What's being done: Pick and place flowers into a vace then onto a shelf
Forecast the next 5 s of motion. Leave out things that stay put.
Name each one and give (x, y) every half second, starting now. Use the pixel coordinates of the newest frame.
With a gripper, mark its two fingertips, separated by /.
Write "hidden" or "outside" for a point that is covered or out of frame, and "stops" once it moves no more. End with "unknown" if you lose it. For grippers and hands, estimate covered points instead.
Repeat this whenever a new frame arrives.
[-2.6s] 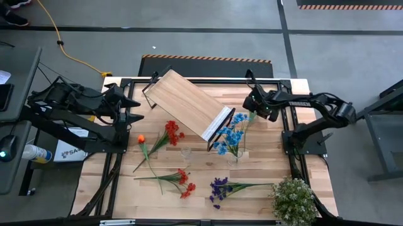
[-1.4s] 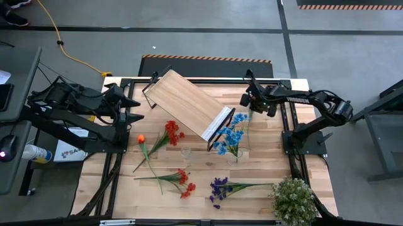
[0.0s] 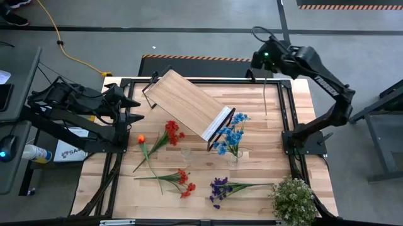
dark red tulip: (267, 73) (275, 69) (283, 65) (293, 70) (293, 80) (282, 84) (273, 89) (276, 93) (281, 94) (289, 94) (294, 95)
robot's right gripper: (269, 63)/(269, 63) (276, 53)/(276, 53) (284, 59)/(284, 59) (296, 66)/(296, 66) (295, 74)/(295, 74) (284, 77)/(284, 77) (274, 83)/(274, 83) (277, 87)/(277, 87) (283, 88)/(283, 88) (291, 87)/(291, 87) (298, 87)/(298, 87)

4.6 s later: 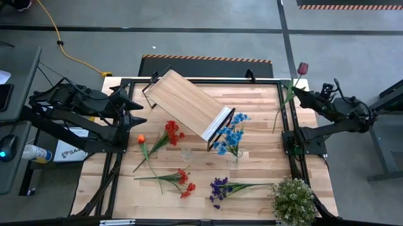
dark red tulip: (290, 94) (294, 95) (281, 100) (276, 106) (274, 113) (272, 116) (270, 118) (266, 120) (259, 123) (255, 126) (253, 128)
robot's right gripper: (292, 87)/(292, 87) (298, 88)/(298, 88) (283, 94)/(283, 94) (277, 99)/(277, 99) (277, 108)/(277, 108) (277, 113)/(277, 113) (273, 113)/(273, 113) (267, 114)/(267, 114) (260, 118)/(260, 118) (257, 122)/(257, 122) (254, 125)/(254, 125)

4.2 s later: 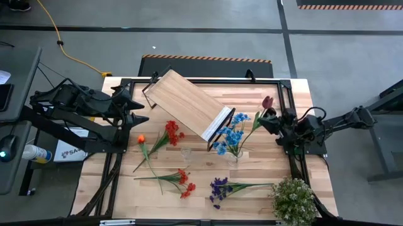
dark red tulip: (256, 124) (254, 127) (252, 130) (250, 132) (247, 141) (247, 142) (247, 143) (248, 143) (248, 144) (249, 144) (246, 140)
robot's right gripper: (258, 119)/(258, 119) (256, 124)/(256, 124) (252, 127)/(252, 127) (252, 129)/(251, 128) (252, 130)/(251, 128) (253, 134)/(251, 132) (254, 137)/(251, 135) (253, 139)/(251, 137) (255, 139)/(253, 136) stops

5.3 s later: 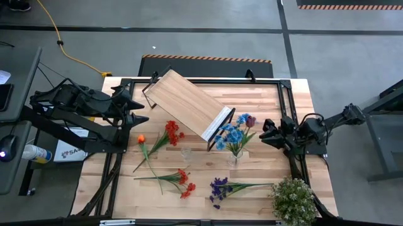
robot's left gripper: (144, 107)/(149, 119) (144, 107)/(149, 119) (144, 107)/(149, 119) (144, 107)/(149, 119) (144, 107)/(149, 119) (147, 108)/(152, 121) (150, 112)/(155, 124) (150, 112)/(155, 124) (150, 112)/(155, 124) (150, 115)/(154, 128) (150, 115)/(154, 128)
robot's right gripper: (261, 140)/(259, 137) (270, 135)/(266, 132) (274, 147)/(270, 143) (265, 161)/(263, 157) (267, 172)/(267, 168) (261, 181)/(261, 176) (260, 185)/(260, 181) (255, 193)/(255, 189) (249, 193)/(249, 189) (245, 193)/(245, 189) (250, 189)/(250, 185)

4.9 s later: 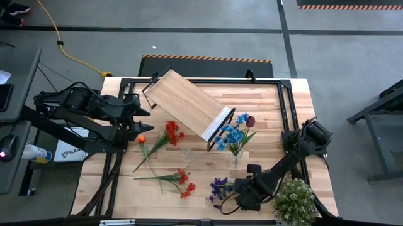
purple flower bunch: (232, 189) (232, 189) (232, 188) (232, 188) (232, 187) (231, 187) (230, 186) (226, 185) (217, 182) (215, 165) (229, 156)
robot's right gripper: (248, 190)/(248, 186) (248, 192)/(248, 188) (247, 191)/(248, 187) (247, 190)/(248, 189) (249, 190)/(249, 189) (250, 191)/(250, 191) (248, 191)/(248, 190) (244, 190)/(244, 190) (233, 185)/(233, 184) (230, 168)/(230, 168) (237, 160)/(238, 160)

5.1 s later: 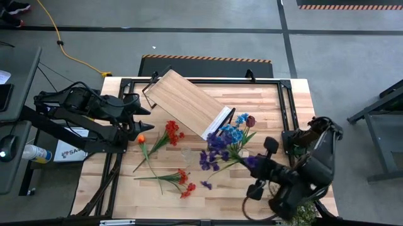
purple flower bunch: (232, 154) (271, 147) (296, 149) (295, 163) (283, 166) (281, 168) (281, 171) (265, 182) (248, 182) (263, 174) (297, 148)
robot's right gripper: (240, 158)/(240, 157) (262, 140)/(262, 140) (279, 133)/(280, 132) (277, 144)/(277, 144) (269, 148)/(269, 147) (264, 155)/(264, 155) (263, 160)/(263, 159) (251, 174)/(251, 173) (239, 158)/(239, 158) (255, 155)/(255, 155) (279, 132)/(279, 131)

